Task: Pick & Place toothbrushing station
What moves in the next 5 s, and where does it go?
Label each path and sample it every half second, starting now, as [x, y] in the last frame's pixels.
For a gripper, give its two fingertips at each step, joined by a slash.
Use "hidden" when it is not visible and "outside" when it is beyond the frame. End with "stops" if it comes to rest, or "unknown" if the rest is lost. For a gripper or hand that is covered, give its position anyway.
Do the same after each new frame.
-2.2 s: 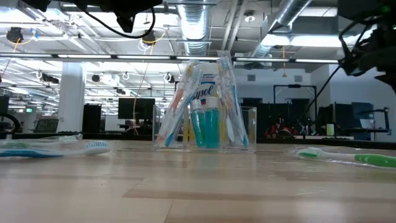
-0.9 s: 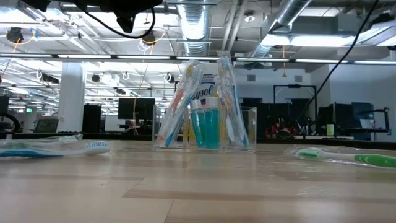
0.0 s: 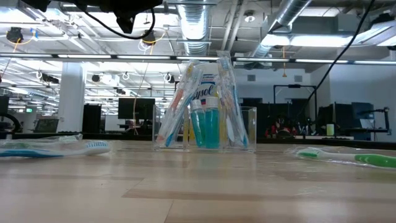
wrapped purple toothbrush: hidden hidden hidden hidden [379, 116] [348, 91] [279, 56] [228, 26] [213, 17] [206, 12] [203, 11]
robot's right gripper: outside outside outside outside outside [357, 99]/[357, 99] [283, 62]/[283, 62] [226, 29]/[226, 29] [203, 4]/[203, 4] outside outside

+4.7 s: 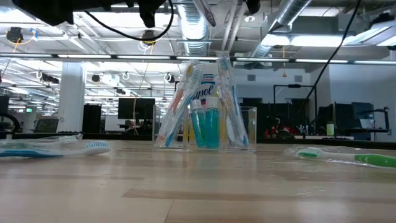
wrapped purple toothbrush: [203, 10] [203, 12] [203, 12] [195, 19] [185, 28] [174, 36] [173, 57] [172, 78] [171, 96] [170, 100] [174, 101]
robot's left gripper: outside outside outside outside outside [176, 9]/[176, 8] [177, 32]/[177, 32] [176, 48]/[176, 48] [179, 77]/[179, 76] [179, 86]/[180, 86] [178, 87]/[180, 83]
robot's right gripper: outside outside outside/[195, 2] [196, 6]/[198, 9] [205, 16]/[207, 19] [209, 13]/[211, 15] [213, 12]/[215, 15] [213, 13]/[215, 16] [214, 14]/[216, 17] stops

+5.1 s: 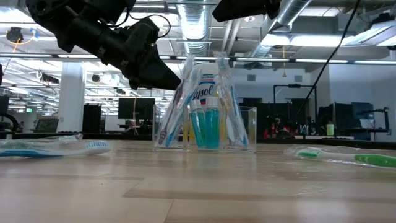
wrapped light green toothbrush: [36, 142] [36, 142] [36, 142] [36, 142] [36, 142] [37, 142] [38, 142] [41, 140] [49, 129] [70, 100] [106, 57]
robot's left gripper: [177, 87]/[180, 83] [151, 78]/[152, 73] [105, 107]/[106, 103] [61, 123]/[62, 122] [47, 125]/[49, 125] [37, 142]/[39, 142] [34, 146]/[36, 147] [41, 145]/[42, 146] [62, 132]/[62, 132] [94, 85]/[94, 85] [127, 25]/[127, 25]

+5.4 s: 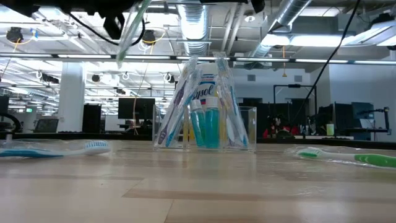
wrapped light green toothbrush: [135, 24] [145, 24] [152, 24] [159, 22] [170, 21] [182, 22] [194, 26] [206, 30] [228, 50] [242, 68] [247, 83]
robot's right gripper: outside/[200, 0] outside outside outside outside outside outside outside [232, 17]/[232, 18] [237, 46]/[237, 46] [241, 65]/[241, 65]

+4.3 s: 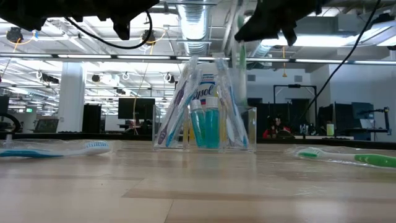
wrapped light green toothbrush: [241, 62] [245, 77] [249, 91] [250, 102] [247, 104] stops
robot's right gripper: [237, 38]/[237, 38] [241, 59]/[241, 59] [247, 77]/[247, 77] [244, 82]/[245, 83] [236, 85]/[238, 87] [236, 67]/[242, 73] [249, 43]/[253, 52] [296, 77]/[295, 87] [331, 132]/[331, 140] [336, 143]/[336, 149] [336, 155]/[337, 161]

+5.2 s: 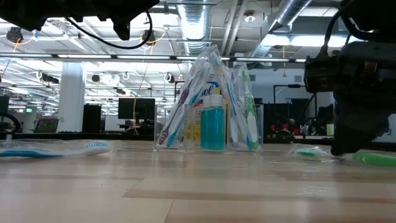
wrapped green and white toothbrush: [352, 157] [349, 157] [336, 128] [313, 80] [274, 52] [256, 53] [247, 63] [238, 75] [239, 95] stops
robot's right gripper: [334, 162]/[335, 167] [331, 160]/[332, 161] [308, 119]/[308, 119] [279, 59]/[279, 59] [251, 29]/[251, 29] [246, 23]/[246, 23] [241, 32]/[241, 32] [232, 49]/[232, 49] [231, 72]/[231, 72] [232, 78]/[232, 78] [233, 74]/[233, 74]

